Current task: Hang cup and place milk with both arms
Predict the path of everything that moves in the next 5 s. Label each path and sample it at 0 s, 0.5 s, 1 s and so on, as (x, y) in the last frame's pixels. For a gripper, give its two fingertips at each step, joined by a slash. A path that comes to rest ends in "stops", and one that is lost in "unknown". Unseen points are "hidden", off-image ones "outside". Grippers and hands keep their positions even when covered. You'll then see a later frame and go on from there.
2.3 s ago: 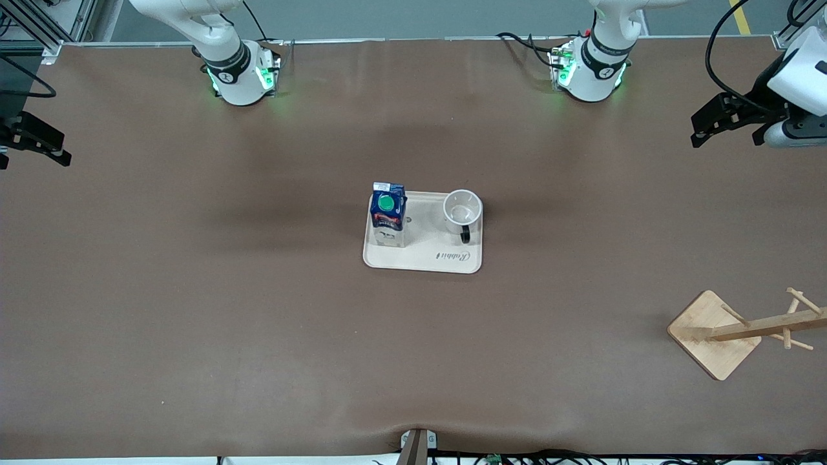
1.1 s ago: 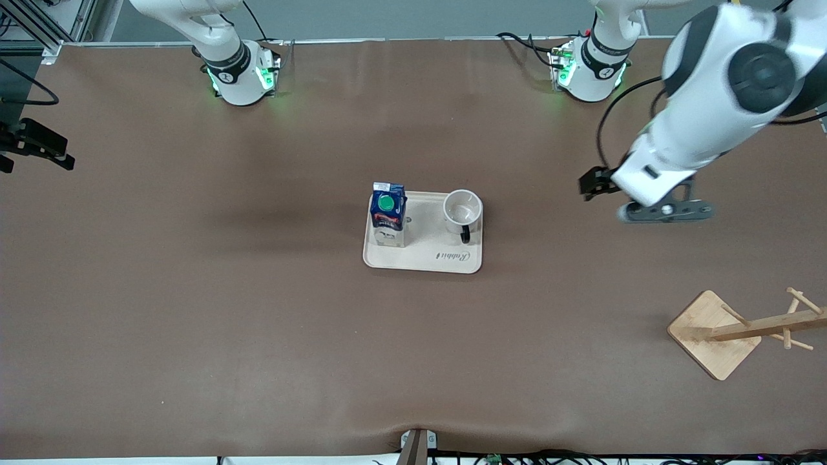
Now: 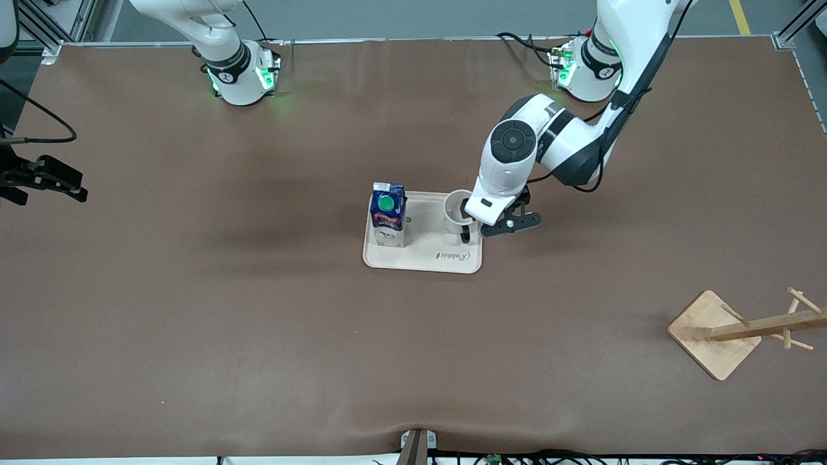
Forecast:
white smiley mug: (463, 213) (463, 213) (459, 215) (457, 221) (510, 239) (584, 260) (659, 282) (705, 280) (732, 268) (755, 253) (768, 251)
robot's left gripper: (473, 216)/(508, 208) (465, 208)/(492, 202) (466, 208)/(478, 206) (468, 215)/(470, 215) (512, 234)/(514, 233) (593, 262)/(595, 261) (675, 277)/(677, 276) (725, 277)/(728, 277) (747, 265)/(750, 265) (775, 252)/(778, 252) (787, 250)/(790, 250)
robot's right gripper: (25, 200)/(82, 197) (17, 200)/(75, 198) (26, 195)/(82, 192) (46, 186)/(99, 182) (39, 177)/(93, 173) (59, 186)/(114, 179) (93, 190)/(144, 181) (123, 207)/(170, 197) (262, 198)/(306, 198) (324, 203)/(363, 206) (365, 198)/(402, 202)

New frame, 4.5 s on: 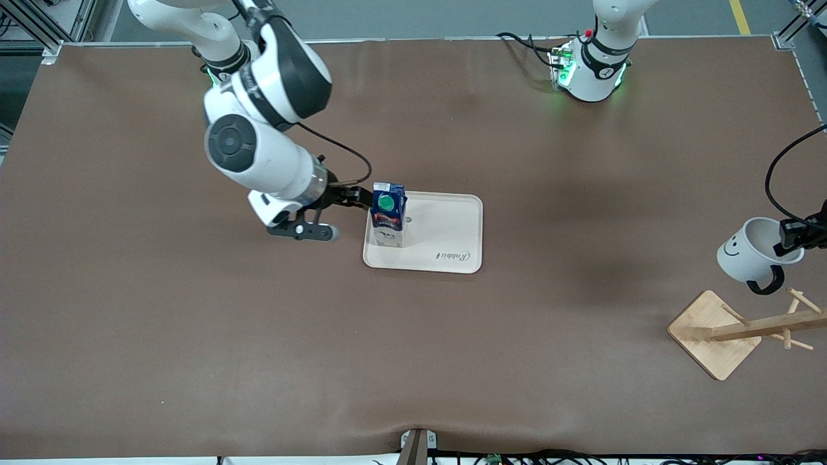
white smiley mug: (757, 252) (769, 251) (773, 259) (778, 267) (776, 288) (774, 301) stops
blue and white milk carton: (388, 214) (388, 214) (384, 215) (379, 216) (309, 215) (244, 217) (203, 217) (176, 216) stops
robot's left gripper: (777, 252)/(780, 252) (789, 250)/(792, 250) (797, 264)/(799, 264) (798, 269)/(800, 269) (802, 278)/(808, 279) (783, 282)/(819, 281) (728, 244)/(774, 236) (694, 223)/(745, 218) (683, 207)/(737, 203) (679, 176)/(734, 171) (691, 159)/(747, 153)
robot's right gripper: (329, 203)/(368, 207) (365, 198)/(403, 202) (372, 201)/(408, 205) (361, 204)/(388, 208) (289, 199)/(315, 208) (214, 208)/(240, 218) (169, 204)/(194, 213) (144, 204)/(167, 210) (147, 206)/(167, 209) (143, 203)/(168, 207) (131, 201)/(163, 205)

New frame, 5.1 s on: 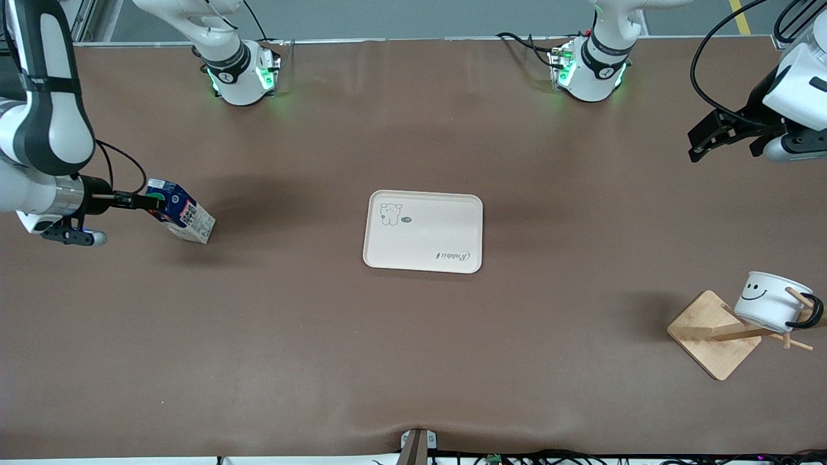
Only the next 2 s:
robot's right gripper: (128, 200)/(160, 205) (81, 204)/(119, 206) outside/(45, 211) outside/(31, 151) outside/(46, 143)

